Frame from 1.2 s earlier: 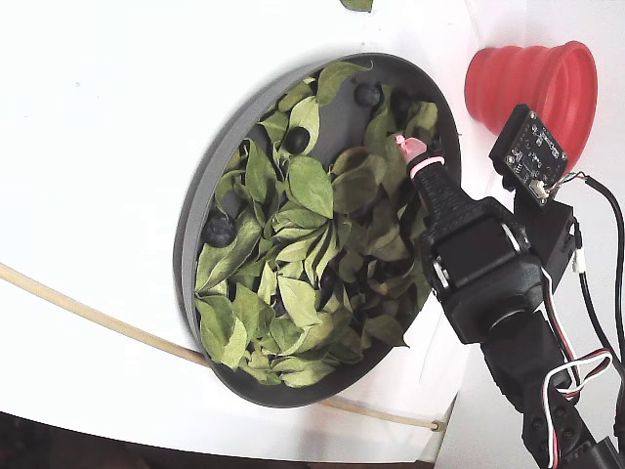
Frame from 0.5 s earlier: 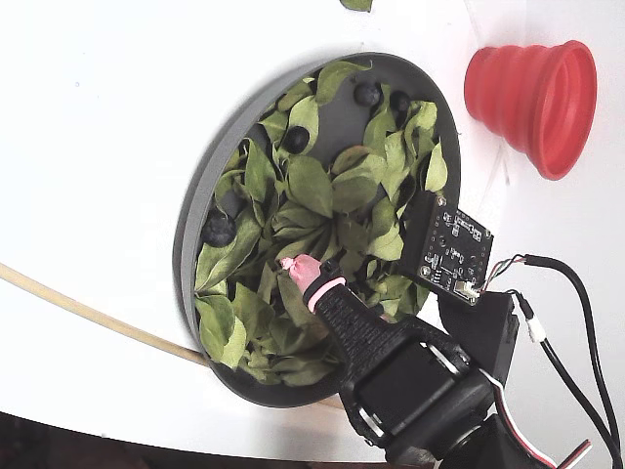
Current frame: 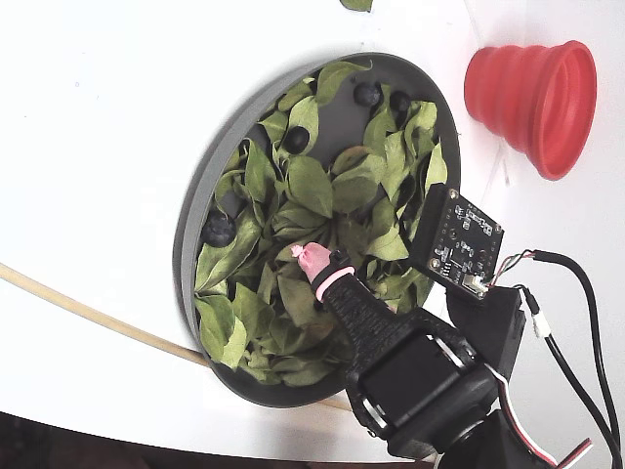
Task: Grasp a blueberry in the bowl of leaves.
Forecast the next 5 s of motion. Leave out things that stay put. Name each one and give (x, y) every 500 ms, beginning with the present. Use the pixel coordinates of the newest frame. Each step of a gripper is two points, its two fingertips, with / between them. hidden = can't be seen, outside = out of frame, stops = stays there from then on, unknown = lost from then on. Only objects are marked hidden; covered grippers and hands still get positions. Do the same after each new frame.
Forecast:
gripper: (333, 271)/(323, 262) (330, 256)/(320, 246) (334, 233)/(324, 223) (338, 213)/(328, 202) (327, 194)/(318, 183) (322, 180)/(312, 168) (323, 162)/(314, 151) (320, 149)/(310, 137) (318, 142)/(309, 130) (306, 145)/(297, 134) (307, 144)/(303, 139)

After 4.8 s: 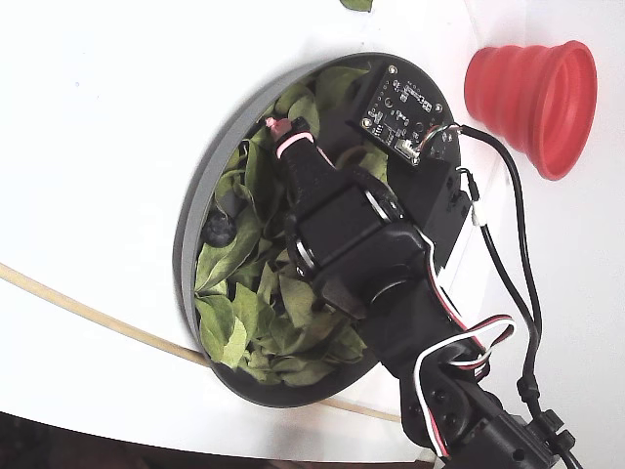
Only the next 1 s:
gripper: (306, 146)/(301, 140) (307, 144)/(303, 139) (312, 160)/(308, 156)

